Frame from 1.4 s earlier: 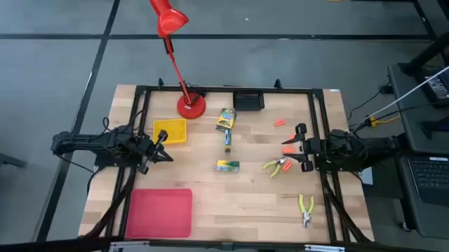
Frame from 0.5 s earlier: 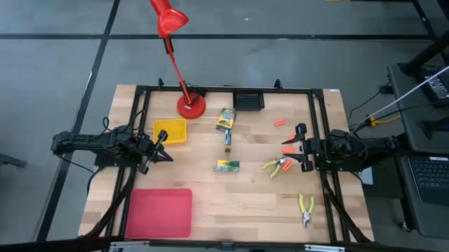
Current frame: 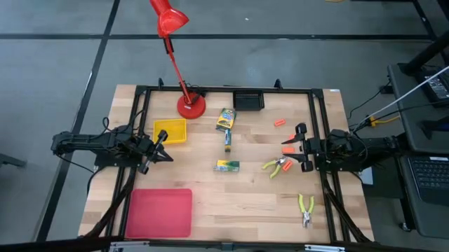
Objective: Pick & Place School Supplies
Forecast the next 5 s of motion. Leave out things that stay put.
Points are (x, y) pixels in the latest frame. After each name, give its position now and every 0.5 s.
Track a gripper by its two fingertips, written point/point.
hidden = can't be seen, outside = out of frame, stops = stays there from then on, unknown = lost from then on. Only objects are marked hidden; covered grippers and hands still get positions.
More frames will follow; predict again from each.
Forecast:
robot's left gripper: (173, 160)/(173, 161) (173, 160)/(173, 161) (173, 160)/(173, 161) (173, 157)/(173, 157) (159, 151)/(158, 151) (151, 154)/(151, 155) (158, 146)/(158, 146) (159, 154)/(159, 155) (177, 110)/(177, 112) (190, 110)/(194, 116) (197, 150)/(199, 160)
robot's right gripper: (283, 154)/(282, 143) (296, 154)/(290, 145) (299, 158)/(293, 147) (300, 163)/(294, 152) (295, 154)/(292, 143) (304, 145)/(305, 133) (317, 139)/(317, 126) (316, 136)/(318, 123) (295, 124)/(299, 112) (273, 120)/(276, 108) (270, 143)/(271, 133)

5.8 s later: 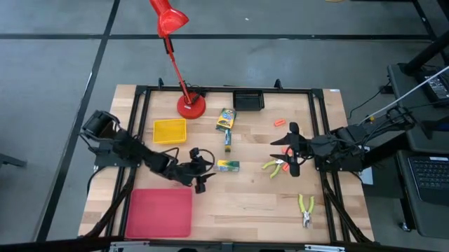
small yellow-green crayon box: (227, 166) (227, 166) (227, 167) (202, 183) (178, 198) stops
robot's left gripper: (214, 165)/(216, 173) (214, 163)/(216, 170) (214, 168)/(214, 169) (189, 189)/(189, 189) (160, 208)/(160, 208) (170, 207)/(170, 207) (171, 200)/(170, 207) (205, 155)/(208, 162) (219, 132)/(224, 139) (222, 135)/(230, 142) (217, 139)/(226, 144)

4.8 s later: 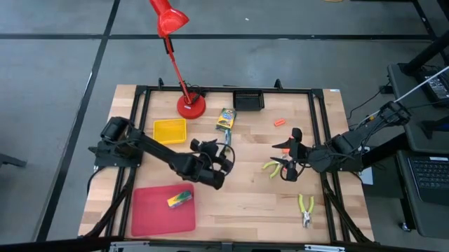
robot's left gripper: (217, 140)/(226, 145) (215, 134)/(223, 140) (209, 120)/(219, 123) (219, 130)/(228, 134) (221, 134)/(230, 138) (222, 140)/(230, 144) (227, 140)/(227, 140) (214, 151)/(214, 151) (186, 198)/(186, 198) (174, 208)/(174, 208) (175, 216)/(175, 216)

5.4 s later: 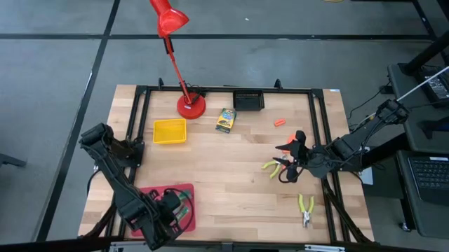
blue-green crayon box: (178, 214) (178, 211) (177, 208) stops
robot's left gripper: (174, 217)/(174, 217) (170, 201)/(171, 202) (184, 175)/(190, 183) (200, 139)/(206, 145) (216, 125)/(218, 127) (217, 118)/(219, 120) (216, 121)/(220, 123) (218, 119)/(221, 121) (218, 118)/(221, 120) (219, 122)/(222, 123) (222, 123)/(222, 123)

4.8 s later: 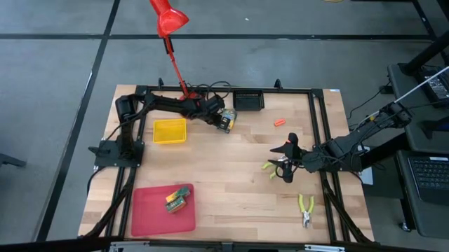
yellow crayon box: (227, 120) (221, 137) (205, 171) (191, 204) (186, 215) (180, 219) (176, 219) (179, 220) (184, 227) (180, 239) (193, 236)
robot's left gripper: (220, 122)/(220, 122) (220, 129)/(220, 129) (198, 167)/(198, 167) (182, 204)/(182, 204) (174, 211)/(174, 211) (171, 215)/(171, 215) (167, 217)/(167, 217) (169, 216)/(169, 216) (174, 223)/(174, 223) (168, 237)/(168, 237) (187, 229)/(187, 229)
robot's right gripper: (268, 160)/(270, 151) (269, 162)/(270, 152) (268, 161)/(270, 152) (267, 160)/(269, 150) (267, 157)/(269, 148) (265, 152)/(268, 143) stops

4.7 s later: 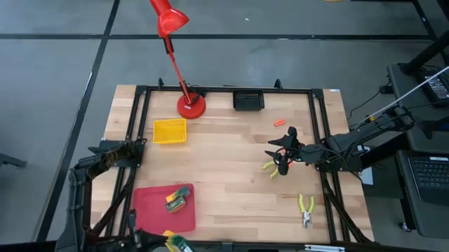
yellow crayon box: (179, 244) (203, 230) (204, 224) (192, 226) (180, 220) (174, 222) (169, 223) hidden (169, 223) stops
robot's left gripper: (169, 238)/(169, 238) (195, 223)/(195, 224) (197, 217)/(197, 217) (181, 225)/(181, 225) (171, 220)/(171, 220) (168, 221)/(168, 222) (178, 213)/(180, 219) (211, 178)/(212, 180) (205, 101)/(206, 103) (243, 135)/(242, 138) (224, 151)/(224, 158)
robot's right gripper: (265, 151)/(268, 142) (265, 151)/(268, 142) (265, 151)/(269, 142) (265, 151)/(269, 142) (265, 150)/(269, 141) (265, 150)/(269, 141) (265, 150)/(269, 141) (265, 156)/(266, 146) (264, 164)/(264, 153) (274, 178)/(272, 170) (277, 173)/(279, 165)

